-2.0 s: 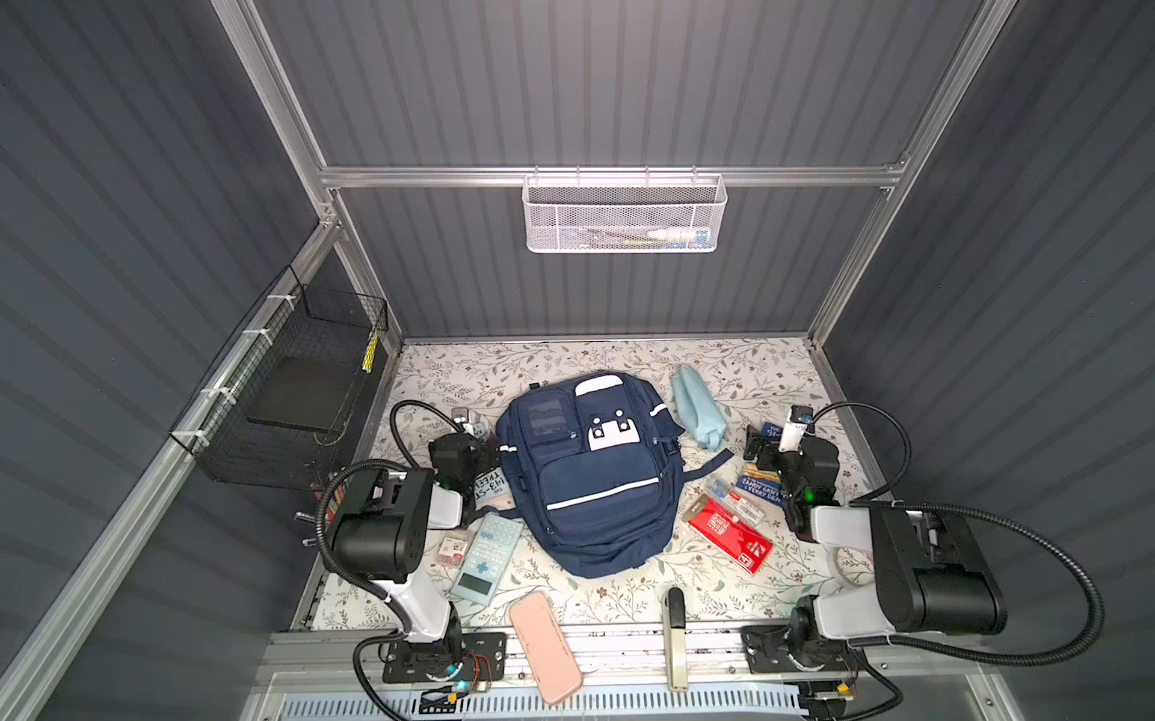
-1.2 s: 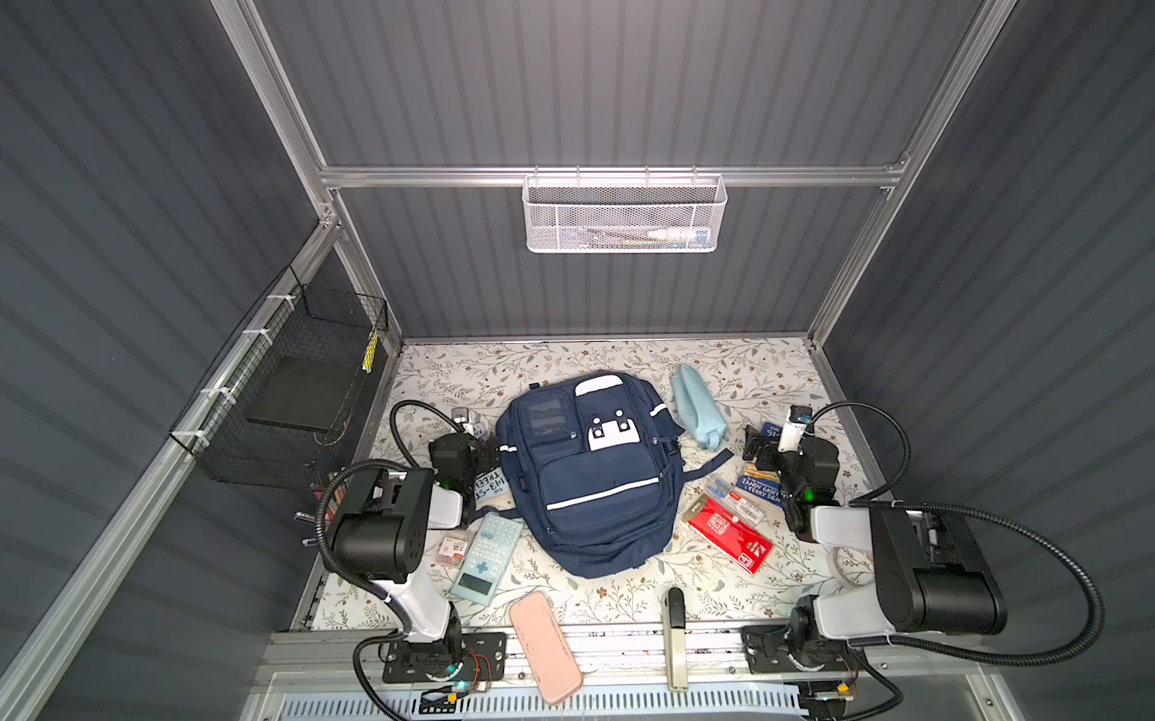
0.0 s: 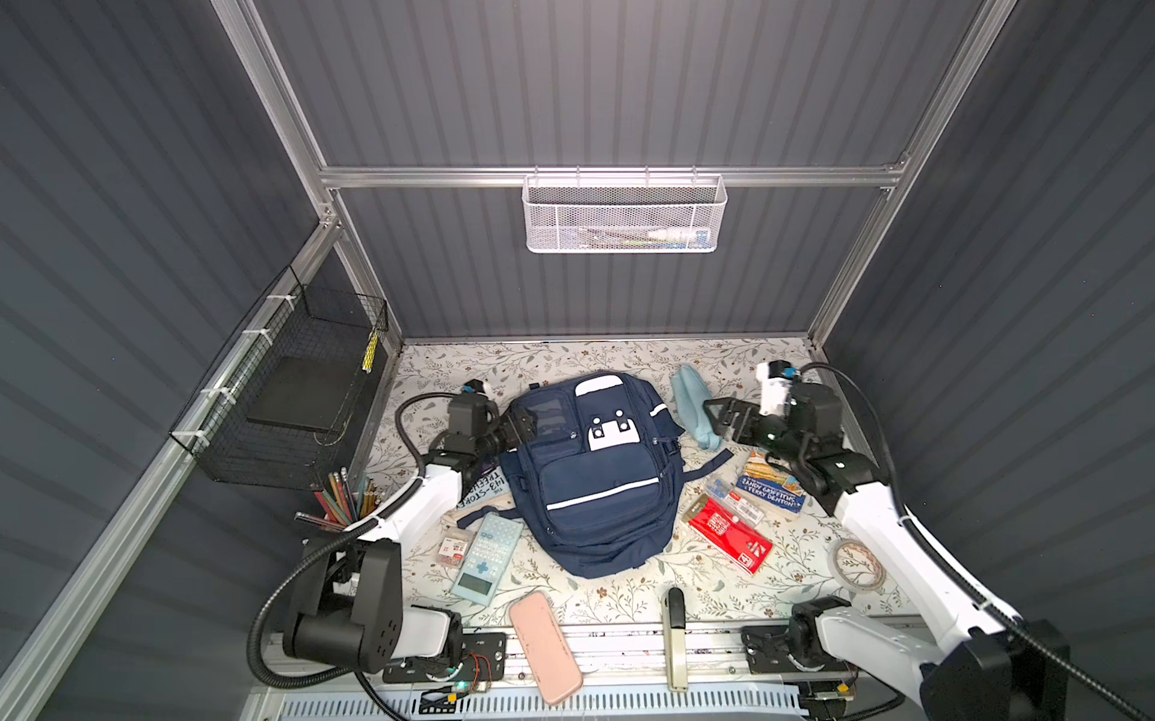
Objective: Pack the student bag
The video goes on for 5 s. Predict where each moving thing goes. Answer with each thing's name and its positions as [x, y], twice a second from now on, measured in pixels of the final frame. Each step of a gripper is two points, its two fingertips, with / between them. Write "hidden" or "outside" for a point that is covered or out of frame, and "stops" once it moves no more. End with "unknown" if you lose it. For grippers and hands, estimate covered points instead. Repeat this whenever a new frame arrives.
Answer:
navy blue backpack: [590, 470] [597, 469] [609, 453] [608, 447] [608, 447] [605, 443] [602, 440] [598, 436] [588, 433] stops
robot's left gripper: [500, 430]/[535, 416] [529, 450]/[549, 441] [552, 416]/[559, 413] [527, 385]/[558, 369] [544, 415]/[573, 404] [540, 448]/[561, 439] [546, 440]/[557, 436] [539, 423]/[550, 418] [533, 392]/[554, 383] [603, 436]/[628, 452] [608, 453]/[608, 454]
robot's right gripper: [706, 403]/[740, 410] [651, 408]/[678, 410] [656, 412]/[666, 413] [656, 435]/[683, 438] [613, 492]/[640, 493] [583, 448]/[608, 453] [641, 432]/[669, 442] [641, 449]/[642, 450] [626, 423]/[626, 423] [622, 424]/[622, 424] [621, 433]/[621, 433]

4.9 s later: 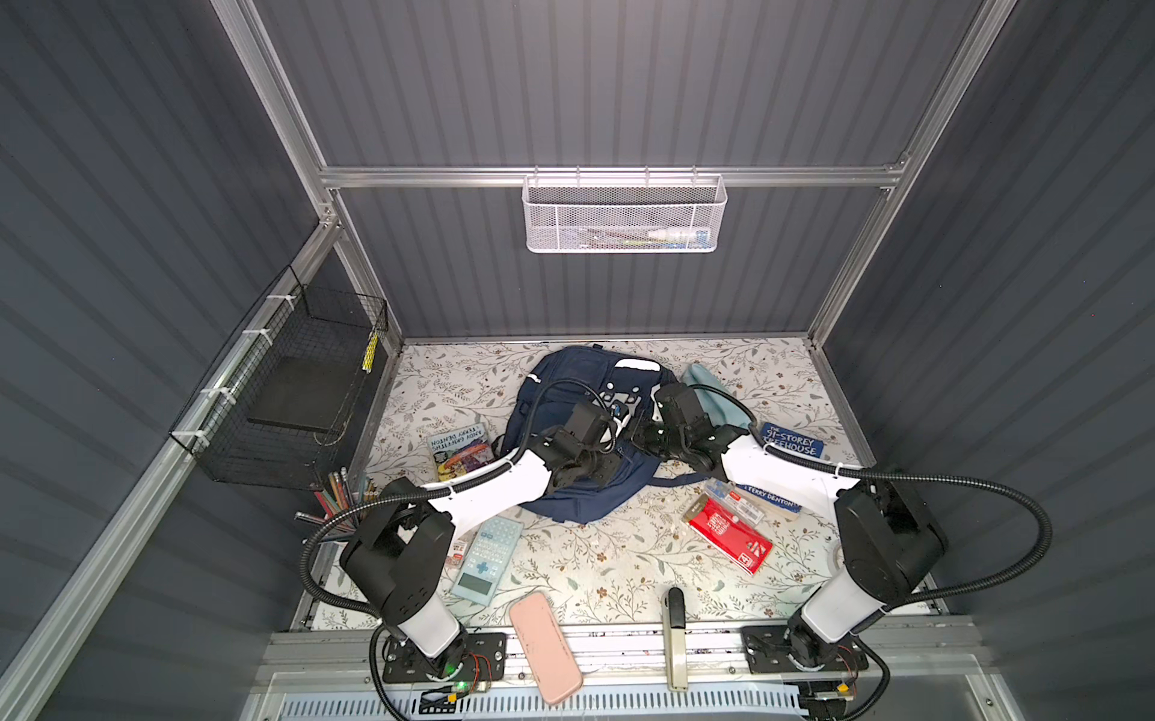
robot's left gripper: [603, 449]/[611, 455] [601, 446]/[603, 447] [601, 443]/[602, 445] [597, 439]/[598, 440] [586, 412]/[617, 421] [616, 476]/[642, 483] [615, 467]/[640, 474] [622, 464]/[623, 464] [614, 473]/[616, 474] stops
robot's right gripper: [620, 431]/[620, 431] [634, 413]/[664, 397] [632, 446]/[642, 412] [627, 429]/[627, 429] [630, 409]/[630, 409] [630, 417]/[630, 417] [621, 419]/[622, 419] [619, 419]/[620, 418] [613, 426]/[614, 425] [626, 455]/[644, 435] [634, 477]/[640, 465]

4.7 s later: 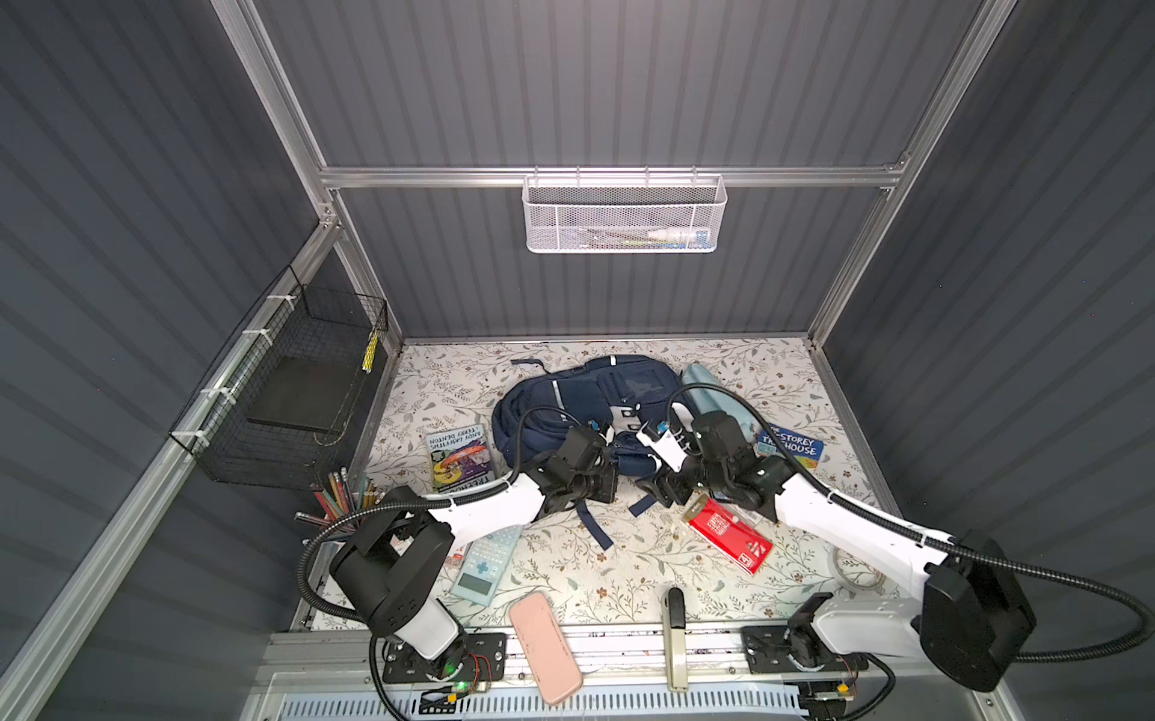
robot's left gripper: [615, 478]/[616, 478] [613, 482]/[614, 482] [611, 484]/[612, 485] [609, 488]/[610, 488] [595, 484]/[596, 484] [559, 473]/[560, 473] [588, 488]/[589, 488] [607, 489]/[608, 490] [568, 471]/[569, 471] [533, 466]/[534, 465] [563, 477]/[565, 477]
robot's right gripper: [636, 482]/[654, 456] [639, 466]/[639, 466] [642, 467]/[642, 467] [644, 471]/[644, 471] [646, 470]/[646, 470] [649, 462]/[649, 462] [636, 460]/[653, 435] [609, 477]/[619, 452] [609, 465]/[609, 464] [620, 465]/[620, 464] [625, 454]/[635, 428]

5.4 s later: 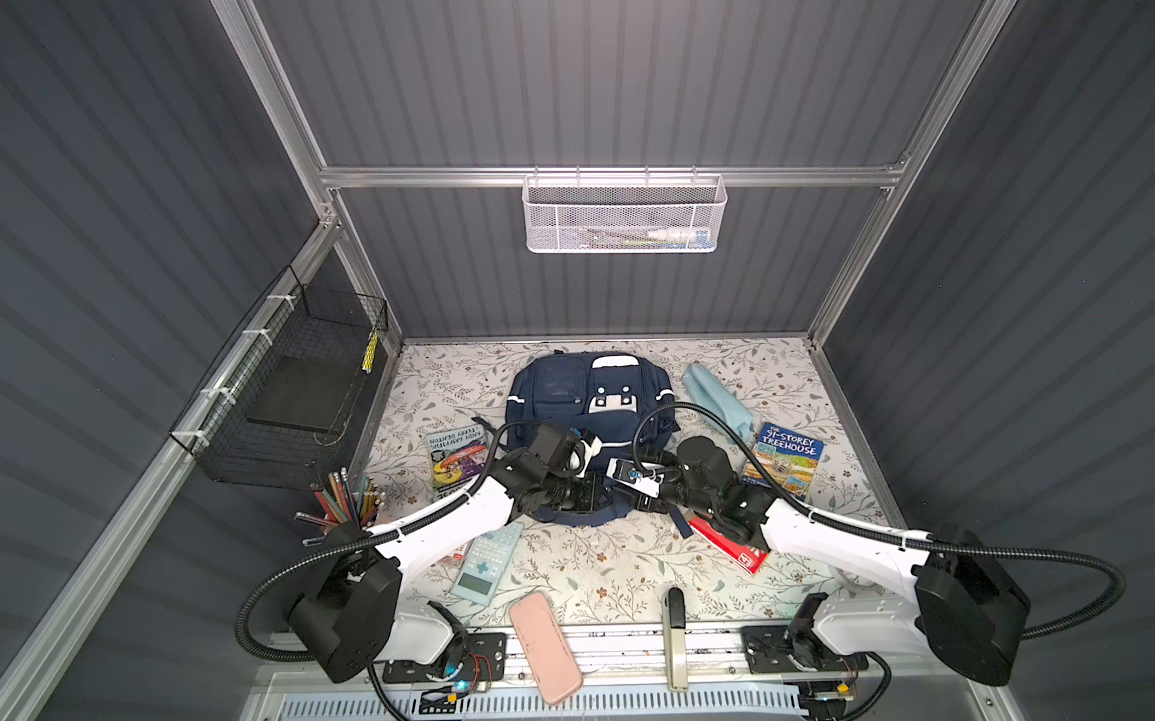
robot's left gripper: [609, 499]/[610, 499] [611, 492]/[612, 492] [581, 481]/[582, 481] [544, 478]/[545, 478] [585, 497]/[586, 497] [590, 497]/[591, 497] [558, 476]/[559, 476] [545, 463]/[546, 463] [551, 476]/[552, 475] [576, 484]/[577, 484] [573, 485]/[574, 485]
robot's right gripper: [615, 486]/[624, 453] [622, 480]/[624, 472] [634, 469]/[634, 469] [638, 472]/[643, 456] [606, 496]/[617, 464] [598, 493]/[604, 480] [606, 493]/[606, 492] [621, 494]/[621, 494] [640, 484]/[644, 473] [592, 507]/[602, 471] [596, 490]/[597, 489]

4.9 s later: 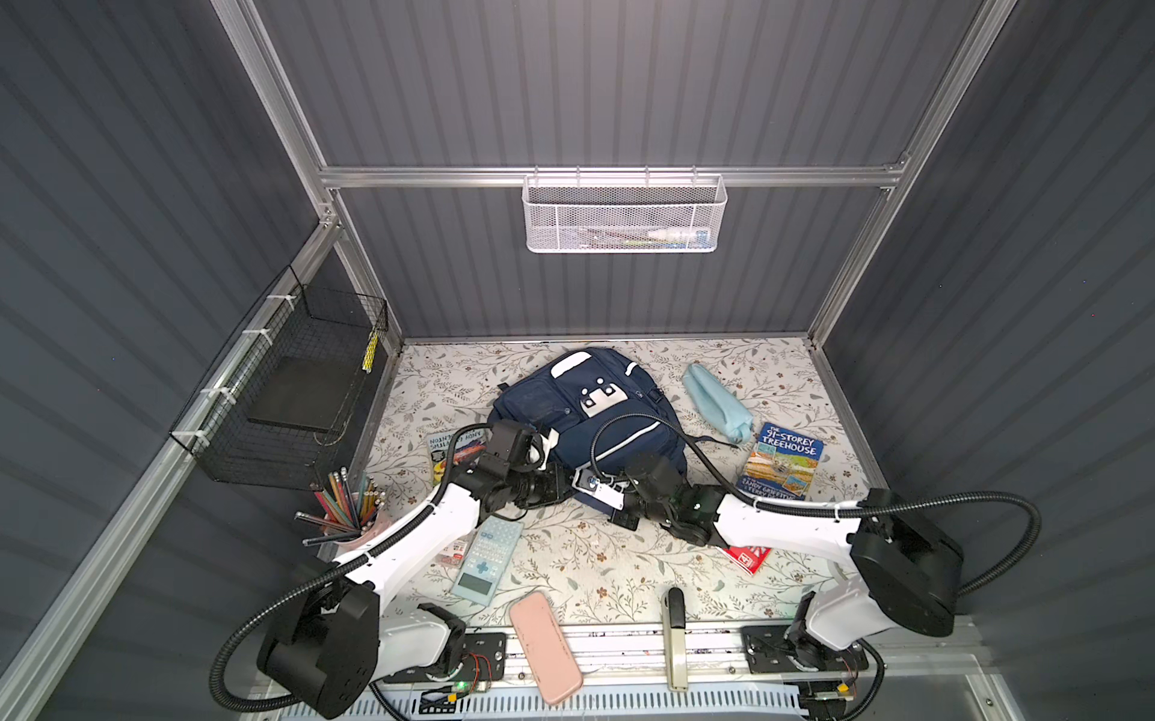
robot's left gripper: [573, 487]/[574, 487] [571, 478]/[572, 478] [573, 472]/[574, 472] [563, 484]/[576, 482] [568, 482]/[580, 482] [579, 484]/[579, 484] [546, 468]/[546, 468] [556, 460]/[569, 461] [555, 489]/[577, 493] [558, 484]/[574, 487] [570, 482]/[570, 482]

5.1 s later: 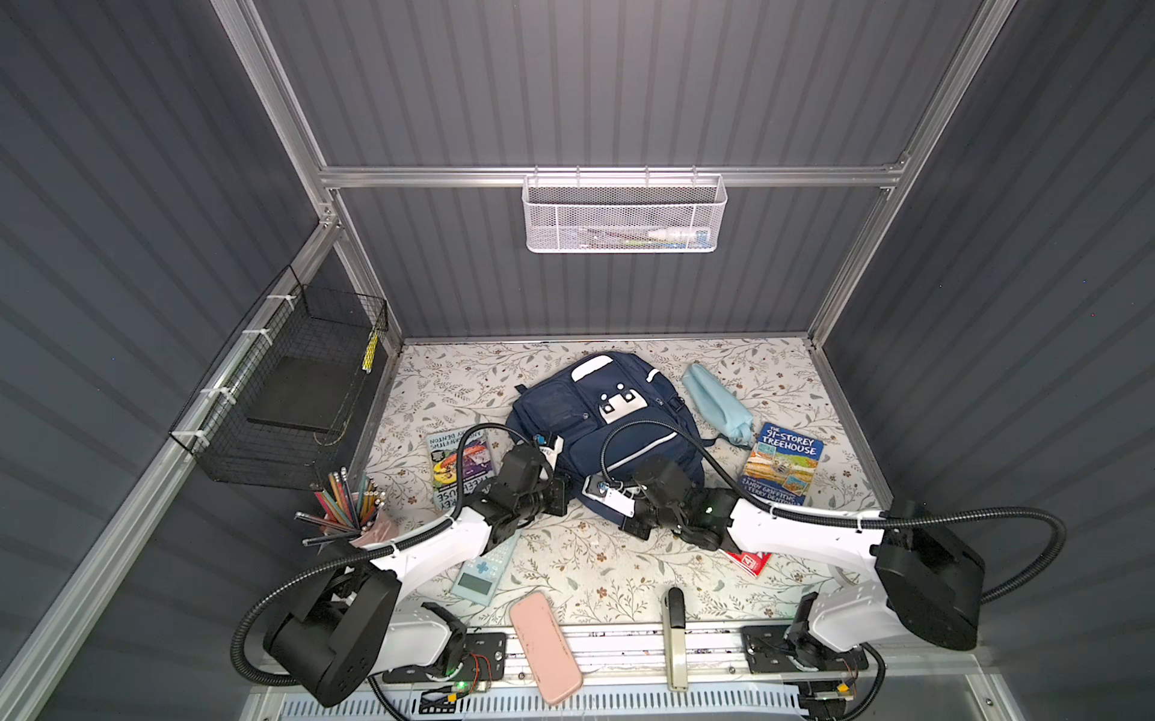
robot's left gripper: [569, 483]/[570, 483] [543, 470]/[544, 470] [525, 431]/[564, 429] [624, 455]/[658, 484] [640, 468]/[640, 468] [645, 444]/[646, 445] [646, 441]/[647, 442] [647, 438]/[647, 438] [644, 430]/[645, 430] [648, 433]/[649, 433] [654, 434]/[655, 434]
robot's right gripper: [604, 501]/[605, 501] [604, 502]/[604, 501] [609, 469]/[643, 433] [709, 444]/[752, 451] [731, 461]/[773, 474] [792, 474]/[829, 506] [786, 465]/[815, 494] [804, 469]/[805, 470] [813, 445]/[813, 445] [799, 453]/[830, 486] [791, 452]/[816, 481]

